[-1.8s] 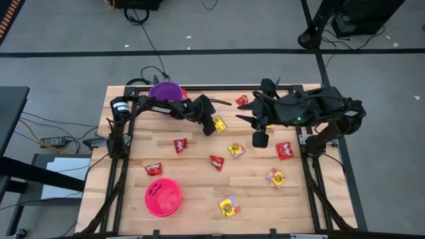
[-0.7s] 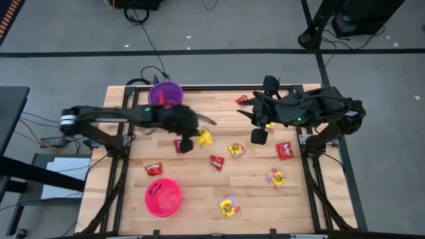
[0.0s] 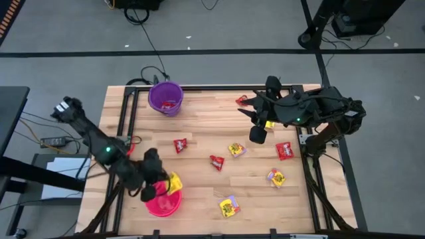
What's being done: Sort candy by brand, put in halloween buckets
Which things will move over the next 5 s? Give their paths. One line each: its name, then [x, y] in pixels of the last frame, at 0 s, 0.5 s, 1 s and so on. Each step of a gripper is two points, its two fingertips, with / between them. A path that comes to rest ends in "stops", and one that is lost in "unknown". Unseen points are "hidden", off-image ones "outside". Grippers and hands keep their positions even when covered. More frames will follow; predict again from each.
yellow candy packet: [173, 183] [160, 198] [167, 196] stops
robot's left gripper: [169, 178]/[169, 179] [155, 194]/[155, 194] [154, 191]/[154, 195] [152, 187]/[152, 191] [141, 163]/[142, 168] [139, 147]/[141, 152] [148, 136]/[151, 140] [163, 137]/[165, 140] [146, 147]/[146, 152] [149, 160]/[149, 163] [149, 163]/[150, 167]
robot's right gripper: [238, 110]/[241, 103] [237, 113]/[239, 106] [236, 114]/[238, 107] [236, 114]/[238, 107] [235, 116]/[238, 109] [233, 100]/[236, 94] [231, 105]/[234, 100] [231, 117]/[231, 110] [231, 109]/[233, 104] stops

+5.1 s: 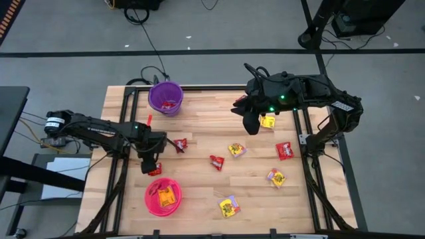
red candy packet: [153, 169] [155, 169] [158, 166] [169, 148] [169, 99] [169, 88] [169, 91] [168, 102] stops
robot's left gripper: [150, 163]/[151, 168] [150, 166]/[152, 171] [153, 166]/[153, 166] [166, 150]/[166, 150] [170, 95]/[170, 95] [165, 87]/[166, 87] [162, 88]/[166, 90] [171, 80]/[175, 84] [171, 80]/[173, 87] [172, 118]/[173, 126] [171, 136]/[173, 143]
robot's right gripper: [231, 111]/[233, 106] [231, 112]/[233, 107] [231, 112]/[233, 107] [231, 113]/[233, 107] [228, 116]/[230, 110] [227, 118]/[229, 112] [227, 119]/[228, 112] [227, 115]/[228, 108] [226, 108]/[227, 101] [221, 99]/[223, 93] [220, 97]/[222, 91]

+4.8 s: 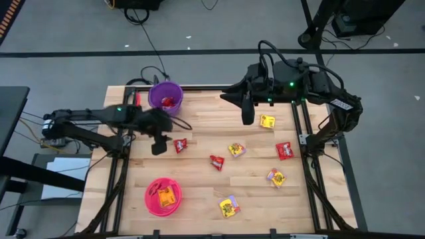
robot's left gripper: [171, 131]/[172, 139] [177, 137]/[178, 144] [181, 142]/[182, 148] [181, 145]/[182, 149] [184, 112]/[184, 113] [176, 103]/[176, 103] [169, 99]/[169, 99] [163, 82]/[163, 82] [161, 82]/[163, 84] stops
robot's right gripper: [220, 96]/[222, 91] [220, 99]/[221, 93] [221, 100]/[222, 95] [228, 95]/[229, 89] [229, 96]/[230, 90] [235, 104]/[235, 98] [242, 101]/[242, 94] stops

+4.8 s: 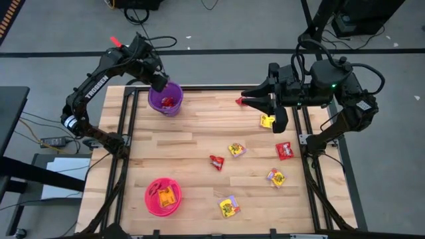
robot's left gripper: [158, 81]/[163, 85] [155, 79]/[164, 85] [159, 83]/[165, 88] [169, 93]/[174, 97] [203, 115]/[205, 122] [214, 130]/[213, 138] [216, 133]/[214, 141] stops
robot's right gripper: [241, 101]/[241, 94] [242, 102]/[241, 95] [242, 101]/[241, 95] [239, 101]/[241, 94] [230, 128]/[233, 123] [236, 151]/[238, 147] [236, 151]/[239, 148] [232, 148]/[232, 147] [231, 149]/[233, 146] [236, 146]/[239, 137] [240, 149]/[242, 142]

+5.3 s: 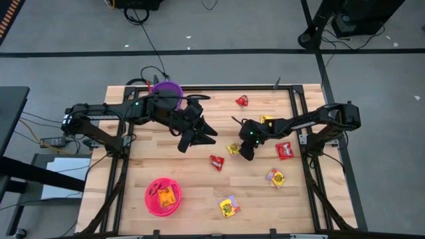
yellow and purple candy packet: [235, 149] [228, 150] [225, 145] [220, 148] [198, 162] [181, 173] [173, 186] [175, 192] [176, 193] [172, 187] [169, 185]
robot's left gripper: [217, 135]/[215, 142] [216, 136]/[214, 143] [216, 135]/[214, 143] [205, 115]/[202, 125] [177, 92]/[177, 102] [173, 92]/[174, 101] [169, 91]/[169, 101] [169, 92]/[170, 101] [172, 93]/[173, 102] stops
robot's right gripper: [239, 152]/[241, 147] [238, 152]/[238, 152] [229, 148]/[229, 148] [232, 146]/[232, 146] [205, 165]/[205, 165] [176, 167]/[176, 167] [181, 189]/[181, 189] [181, 193]/[181, 193] [183, 194]/[183, 194] [180, 187]/[180, 187] [169, 175]/[169, 175]

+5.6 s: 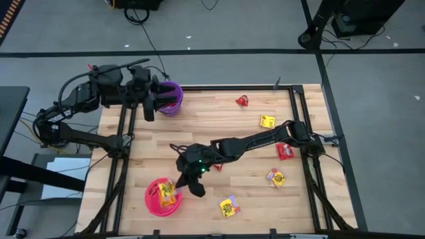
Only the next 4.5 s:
yellow and purple candy packet: [169, 189] [165, 198] stops
robot's left gripper: [175, 88]/[176, 97] [175, 86]/[176, 94] [176, 86]/[178, 94] [177, 87]/[179, 95] [186, 94]/[188, 102] [217, 100]/[220, 109] [235, 94]/[239, 101] [245, 96]/[249, 100] [239, 100]/[245, 104] [242, 99]/[247, 101]
robot's right gripper: [175, 186]/[175, 186] [171, 196]/[171, 195] [168, 196]/[167, 193] [171, 171]/[170, 165] [212, 123]/[213, 117] [245, 102]/[247, 97] [252, 105]/[254, 100] [262, 100]/[264, 95] stops

